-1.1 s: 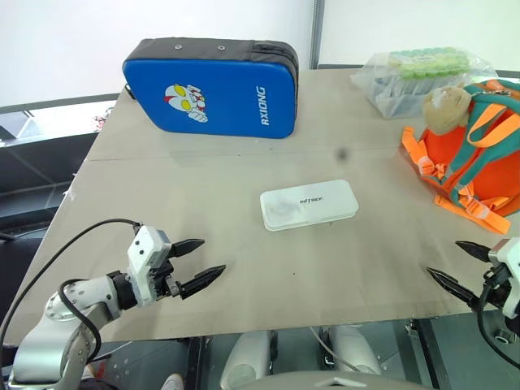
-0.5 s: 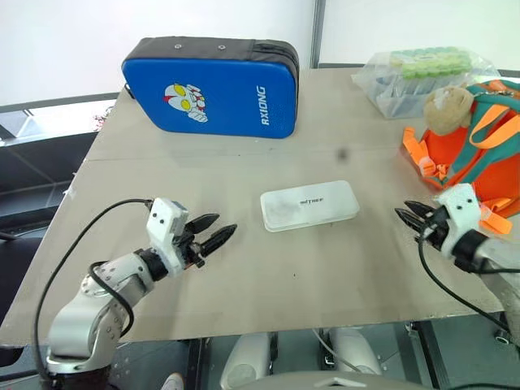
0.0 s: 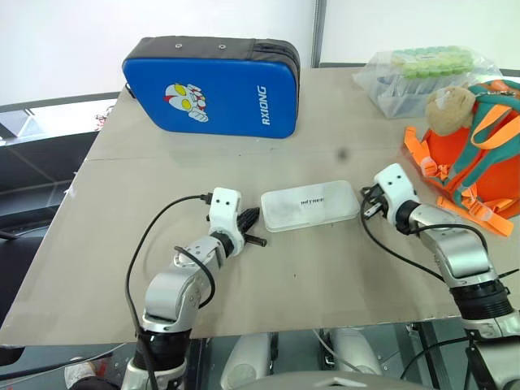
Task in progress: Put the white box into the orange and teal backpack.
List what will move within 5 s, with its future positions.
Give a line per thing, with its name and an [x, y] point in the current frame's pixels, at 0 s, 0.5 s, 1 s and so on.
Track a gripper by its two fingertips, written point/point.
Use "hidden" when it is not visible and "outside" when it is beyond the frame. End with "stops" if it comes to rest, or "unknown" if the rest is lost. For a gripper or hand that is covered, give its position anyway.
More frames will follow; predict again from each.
white plastic box: [310, 206] [323, 215] [323, 219] [301, 219] [303, 214] [310, 197] [279, 155] [251, 116] [238, 98] hidden hidden
orange and teal backpack: [476, 150] [476, 150] [476, 150] [476, 150] [476, 150] [476, 150] [453, 138] [415, 138] [362, 162] [352, 165] [354, 168]
tan plush hamster keychain: [447, 110] [447, 110] [447, 110] [447, 110] [447, 110] [447, 110] [416, 88] [382, 101] [355, 174] [349, 179] [334, 175]
left gripper: [258, 208]/[260, 210] [271, 210]/[273, 213] [258, 228]/[262, 226] [287, 227]/[292, 223] [289, 219]/[292, 217] [296, 203]/[300, 200] [269, 165]/[273, 161] [243, 134]/[246, 129] [225, 127]/[229, 122] [235, 130]/[238, 127] [289, 155]/[292, 156]
right gripper: [362, 191]/[360, 194] [372, 212]/[370, 214] [371, 209]/[370, 211] [350, 214]/[349, 216] [427, 187]/[404, 197] [474, 161]/[466, 154] [434, 112]/[427, 105] [397, 102]/[393, 97] [371, 159]/[368, 155] [363, 165]/[360, 161] [358, 166]/[355, 163]

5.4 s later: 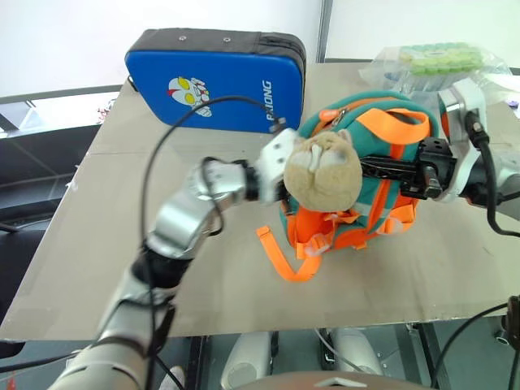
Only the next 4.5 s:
orange and teal backpack: [357, 170] [346, 172] [346, 170] [345, 172] [347, 170] [352, 159] [363, 151] [379, 142] [372, 126] [370, 124]
tan plush hamster keychain: [323, 172] [288, 156] [272, 133] [268, 139] [267, 150] [248, 192] [259, 194] [280, 171] [293, 170] [289, 163]
left gripper: [331, 175]/[335, 179] [293, 178]/[298, 182] [271, 163]/[279, 163] [274, 160]/[280, 150] [269, 153]/[272, 146] [250, 186]/[252, 180] [260, 188]/[262, 184] [276, 166]/[284, 166] [257, 179]/[281, 187] [220, 211]/[245, 227]
right gripper: [354, 167]/[351, 163] [341, 169]/[337, 166] [338, 169]/[334, 165] [342, 171]/[338, 167] [350, 158]/[346, 153] [370, 128]/[367, 124] [390, 130]/[385, 127] [403, 170]/[391, 174] [431, 158]/[398, 181] [445, 206]/[417, 234]

